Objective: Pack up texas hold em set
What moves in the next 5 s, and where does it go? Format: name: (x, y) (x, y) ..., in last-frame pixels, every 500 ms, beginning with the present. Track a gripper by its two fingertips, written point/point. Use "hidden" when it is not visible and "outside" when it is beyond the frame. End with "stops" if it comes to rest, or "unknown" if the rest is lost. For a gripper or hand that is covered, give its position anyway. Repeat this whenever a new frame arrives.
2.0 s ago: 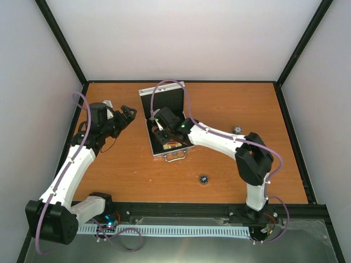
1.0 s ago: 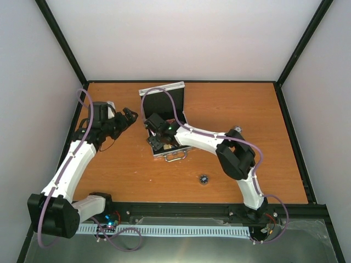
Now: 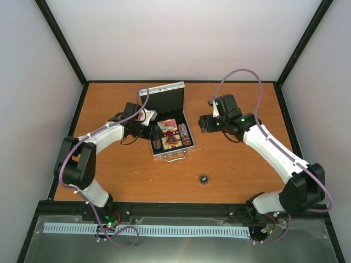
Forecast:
robot's left gripper: (153, 133)/(164, 135) (153, 132)/(164, 135) (154, 141)/(164, 145) (145, 131)/(161, 135) (135, 125)/(153, 122) (136, 126)/(153, 123) (136, 127)/(154, 123) (153, 135)/(166, 132) (165, 134)/(173, 129) (171, 133)/(179, 129) (171, 137)/(177, 135)
robot's right gripper: (200, 123)/(217, 120) (200, 126)/(218, 124) (204, 132)/(221, 130) (202, 147)/(219, 142) (195, 173)/(211, 167) (197, 187)/(211, 180) (202, 184)/(209, 180) (183, 156)/(190, 151) (172, 145)/(178, 138) stops

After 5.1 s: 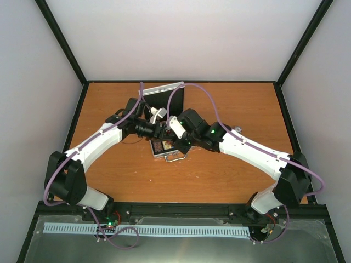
robot's left gripper: (171, 139)/(177, 137) (174, 140)/(179, 138) (175, 140)/(178, 139) (175, 124)/(180, 125) (176, 116)/(180, 120) (176, 116)/(180, 120) (178, 119)/(182, 123) (178, 117)/(185, 124) (173, 109)/(184, 117) (143, 104)/(159, 106) (134, 109)/(150, 108)
robot's right gripper: (171, 143)/(177, 137) (172, 145)/(177, 138) (172, 146)/(180, 137) (184, 136)/(200, 123) (204, 130)/(223, 125) (205, 131)/(224, 129) (202, 133)/(220, 131) (201, 134)/(220, 131) (206, 133)/(225, 130) (234, 131)/(253, 136) (232, 129)/(248, 132)

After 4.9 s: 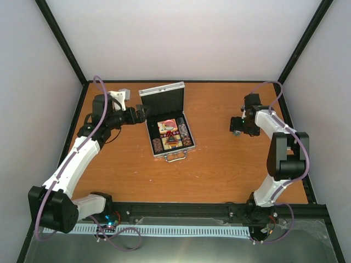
green chip stack: (237, 130) (237, 130) (237, 130) (237, 130) (237, 130) (225, 132) hidden hidden hidden hidden hidden
robot's left gripper: (134, 109)/(150, 108) (135, 112)/(150, 111) (135, 114)/(150, 112) (136, 115)/(150, 112) (136, 117)/(150, 114) (145, 132)/(155, 124) (166, 145)/(173, 138) (177, 150)/(182, 144) (179, 151)/(183, 144) (183, 152)/(187, 146) (185, 151)/(187, 146)
robot's right gripper: (232, 130)/(249, 132) (233, 130)/(244, 131) (232, 131)/(242, 132) (233, 132)/(241, 133) (234, 132)/(242, 133) (226, 130)/(234, 130) (191, 145)/(198, 142) (183, 151)/(189, 147) (181, 152)/(188, 148) stops

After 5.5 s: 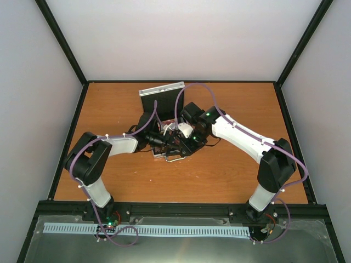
green chip stack: hidden hidden hidden hidden hidden (157, 119) (156, 127) hidden hidden hidden hidden
robot's left gripper: (184, 153)/(187, 146) (184, 153)/(187, 148) (184, 154)/(186, 151) (184, 153)/(186, 150) (180, 147)/(181, 145) (155, 118)/(158, 117) (152, 121)/(156, 124) (153, 127)/(157, 131) (155, 129)/(159, 134) stops
robot's right gripper: (181, 155)/(188, 151) (181, 156)/(187, 152) (180, 158)/(186, 154) (179, 159)/(187, 153) (173, 154)/(185, 145) (186, 125)/(202, 117) (193, 126)/(210, 120) (194, 126)/(210, 121) (194, 127)/(210, 121) (194, 128)/(210, 123) (194, 129)/(210, 124)

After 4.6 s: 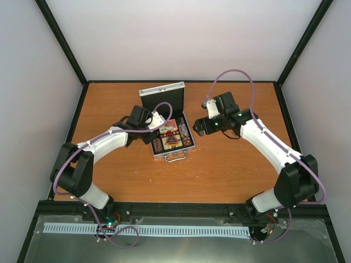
robot's left gripper: (153, 129)/(156, 133) (154, 131)/(158, 136) (157, 134)/(160, 139) (157, 136)/(162, 141) (156, 136)/(163, 143) (156, 135)/(164, 143) (149, 120)/(164, 130) (130, 108)/(148, 108) (130, 111)/(147, 110) (130, 112)/(148, 110) (132, 113)/(149, 110)
robot's right gripper: (194, 128)/(210, 123) (194, 129)/(210, 124) (194, 129)/(210, 125) (194, 130)/(210, 125) (194, 130)/(209, 125) (195, 129)/(211, 124) (221, 123)/(241, 125) (231, 134)/(246, 138) (231, 132)/(244, 134) (232, 134)/(242, 135) (232, 133)/(241, 134)

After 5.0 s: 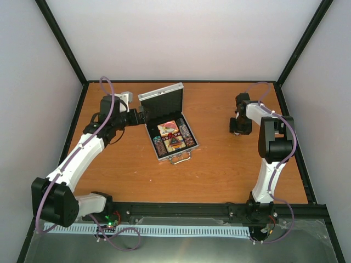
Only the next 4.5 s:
short reddish chip stack: (237, 133) (232, 135) (223, 140) hidden hidden hidden hidden hidden hidden (156, 131)
robot's left gripper: (132, 113)/(150, 110) (135, 114)/(151, 112) (139, 119)/(154, 117) (157, 131)/(167, 129) (169, 129)/(175, 126) (175, 130)/(178, 128) (177, 131)/(178, 130) (177, 132)/(177, 131) (171, 126)/(171, 126) (158, 129)/(158, 129)
robot's right gripper: (232, 133)/(241, 134) (231, 133)/(239, 134) (219, 141)/(226, 141) (200, 143)/(207, 141) (181, 135)/(186, 130) (176, 136)/(181, 131) (176, 136)/(181, 131) (176, 136)/(181, 130) (177, 137)/(189, 125) (205, 131)/(220, 127)

